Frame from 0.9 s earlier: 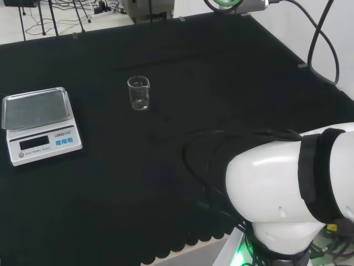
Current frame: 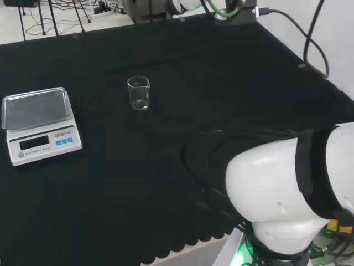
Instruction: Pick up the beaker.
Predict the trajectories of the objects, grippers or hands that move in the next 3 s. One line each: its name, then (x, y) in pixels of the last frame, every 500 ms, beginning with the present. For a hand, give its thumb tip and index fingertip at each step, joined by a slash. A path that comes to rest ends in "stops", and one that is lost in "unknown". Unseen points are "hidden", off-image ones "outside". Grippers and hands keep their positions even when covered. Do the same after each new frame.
five-fingered robot hand: (168, 11)/(173, 0) (159, 35)/(165, 3) (133, 58)/(135, 20) (119, 72)/(119, 35) (121, 85)/(121, 52) (126, 96)/(125, 65) (131, 103)/(127, 73)

